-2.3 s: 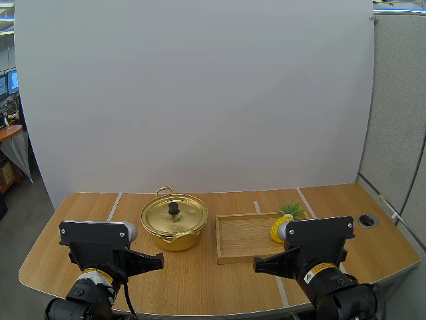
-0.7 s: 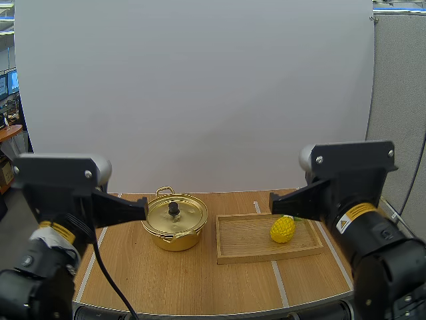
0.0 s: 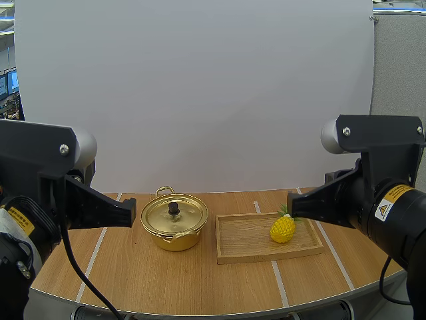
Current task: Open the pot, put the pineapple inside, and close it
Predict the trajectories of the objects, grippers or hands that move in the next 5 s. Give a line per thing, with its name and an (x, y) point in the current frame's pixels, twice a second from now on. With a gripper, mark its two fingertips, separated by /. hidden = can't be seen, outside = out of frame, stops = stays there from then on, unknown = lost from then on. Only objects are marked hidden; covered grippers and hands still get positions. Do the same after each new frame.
robot's left gripper: (89, 163)/(89, 163) (107, 165)/(107, 165) (128, 163)/(128, 163) (129, 172)/(138, 173) (134, 168)/(165, 183) (163, 177)/(186, 192) (173, 187)/(193, 199) (173, 196)/(192, 208) (173, 197)/(191, 209) (173, 202)/(192, 214) (174, 202)/(181, 207)
robot's right gripper: (329, 179)/(329, 179) (320, 195)/(320, 195) (304, 198)/(304, 198) (288, 199)/(302, 198) (271, 199)/(310, 198) stops

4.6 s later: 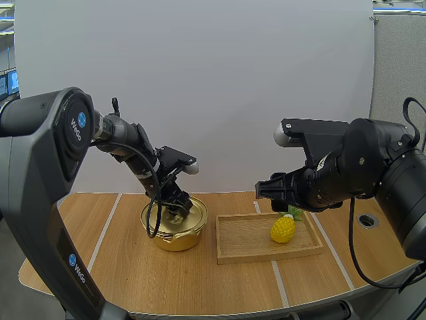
gold pot lid with black knob: (174, 214) (170, 205) (162, 105) (150, 23) (136, 0) stops
robot's left gripper: (173, 203)/(190, 214) (173, 197)/(180, 202) (162, 95)/(171, 101) (145, 0)/(155, 7) outside stops
robot's right gripper: (272, 200)/(311, 199) (272, 200)/(311, 199) (272, 200)/(311, 199) (269, 200)/(308, 200) (269, 200)/(308, 200) (280, 199)/(317, 209) (279, 196)/(311, 210) (283, 195)/(312, 209) (277, 212)/(303, 226) (273, 222)/(298, 234) (272, 228)/(297, 240)

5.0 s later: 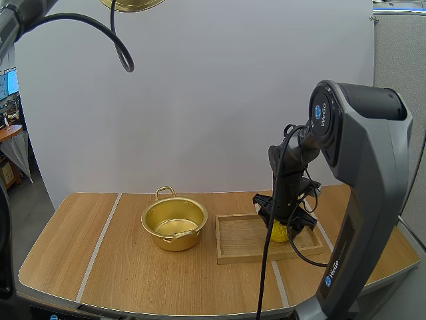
yellow toy pineapple: (285, 224) (283, 225) (281, 216) (284, 183) (290, 145) (259, 121) (210, 137) (181, 165) (170, 189) (169, 207) (170, 217)
robot's right gripper: (272, 228)/(297, 240) (274, 232)/(295, 242) (268, 220)/(288, 234) (268, 185)/(290, 199) (266, 172)/(295, 173) (244, 136)/(274, 129) (195, 157)/(219, 149) (169, 188)/(190, 178) (165, 200)/(186, 193) (162, 224)/(181, 214) (165, 229)/(184, 220)

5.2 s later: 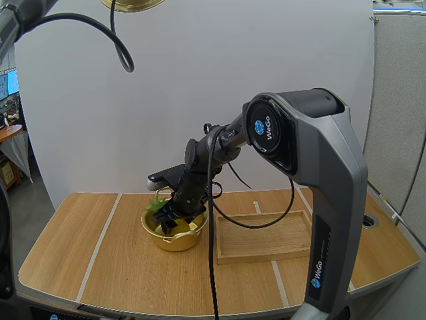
robot's right gripper: (165, 229)/(184, 220) (160, 214)/(184, 204) (156, 175)/(185, 164) (175, 160)/(179, 159) (172, 161)/(172, 161) (166, 182)/(166, 182) (154, 194)/(154, 194) (158, 207)/(158, 207) (167, 213)/(167, 213) (168, 211)/(168, 211) (161, 181)/(161, 181)

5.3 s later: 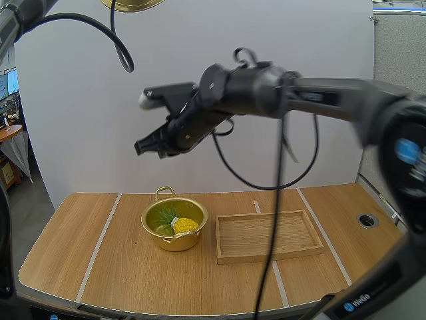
gold pot lid with black knob: (135, 0) (135, 0) (135, 0) (142, 19) (156, 56) (165, 116) (170, 178) (177, 195) (173, 203) (173, 207) (174, 211)
robot's left gripper: outside outside outside outside (154, 24)/(164, 31) (166, 121)/(173, 128) (172, 164)/(178, 171) (181, 183)/(186, 189) (177, 194)/(182, 200) (176, 201)/(181, 206) (179, 205)/(184, 210)
robot's right gripper: (161, 158)/(161, 158) (197, 137)/(197, 137) (250, 146)/(250, 146) (274, 177)/(274, 177) (282, 198)/(282, 198) (284, 196)/(284, 196) (284, 197)/(284, 197) (287, 196)/(287, 196) stops

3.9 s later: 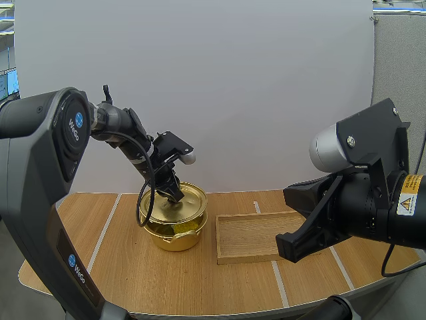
gold pot lid with black knob: (172, 203) (173, 206) (174, 210) (174, 214) stops
robot's left gripper: (177, 192)/(182, 198) (176, 200)/(181, 206) (179, 205)/(184, 211) (175, 201)/(190, 215) (171, 158)/(188, 174) (162, 112)/(185, 137) (130, 114)/(162, 144) (122, 148)/(159, 182) (134, 172)/(136, 173) (125, 149)/(125, 149) (107, 156)/(107, 156)
robot's right gripper: (287, 195)/(287, 195) (287, 195)/(287, 195) (287, 195)/(287, 195) (287, 195)/(287, 195) (287, 195)/(287, 195) (287, 194)/(287, 194) (288, 194)/(288, 194) (291, 193)/(291, 193) (294, 195)/(294, 195) (292, 162)/(292, 162) (280, 178)/(280, 178)

